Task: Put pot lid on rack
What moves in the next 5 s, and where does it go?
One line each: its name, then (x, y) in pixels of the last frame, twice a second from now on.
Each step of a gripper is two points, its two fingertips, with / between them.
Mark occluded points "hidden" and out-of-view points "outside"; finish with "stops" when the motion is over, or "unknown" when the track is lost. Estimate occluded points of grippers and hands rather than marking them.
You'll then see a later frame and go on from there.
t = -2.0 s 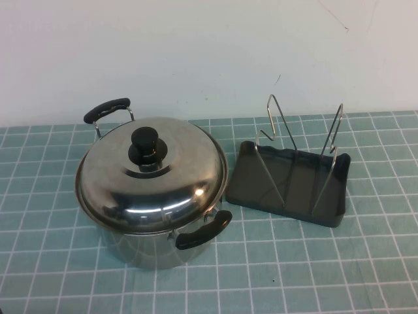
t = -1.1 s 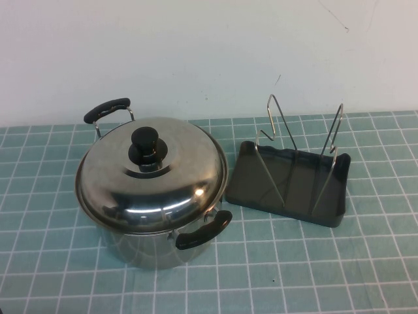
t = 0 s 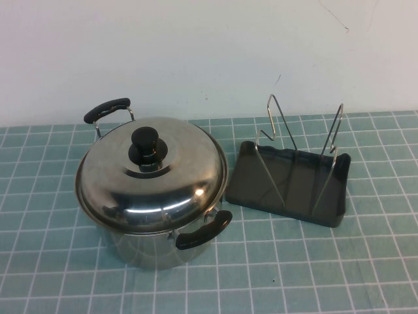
steel pot lid with black knob: (152, 175) (152, 175) (152, 175) (152, 175) (152, 175) (151, 166) (206, 82) (333, 85) (346, 82) (353, 94) (345, 83)
robot's left gripper: outside outside outside (77, 115)/(111, 128) (139, 130)/(171, 142) (151, 112)/(168, 116) (172, 21)/(188, 21) outside outside outside (326, 1)/(354, 8)

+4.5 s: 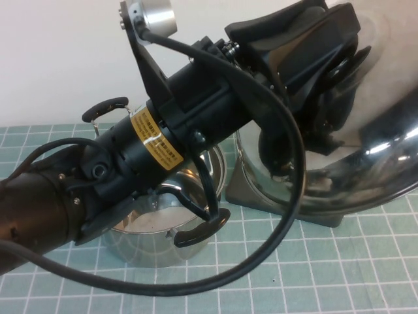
steel pot lid with black knob: (353, 94) (345, 83) (337, 73) (329, 62) (290, 100) (283, 111) (286, 121) (288, 126) stops
black tray wire lid rack: (291, 173) (291, 173) (291, 173) (291, 173) (288, 170) (284, 168) stops
robot's left gripper: outside (326, 1)/(354, 8) outside (196, 95)/(196, 96) (194, 122)/(194, 123) (194, 123)/(194, 123) (183, 111)/(183, 111) outside (14, 158)/(14, 158) outside outside
robot's right gripper: outside outside outside outside (281, 45)/(282, 46) (274, 65)/(275, 66) (285, 60)/(305, 72) outside (358, 119)/(358, 119) outside outside

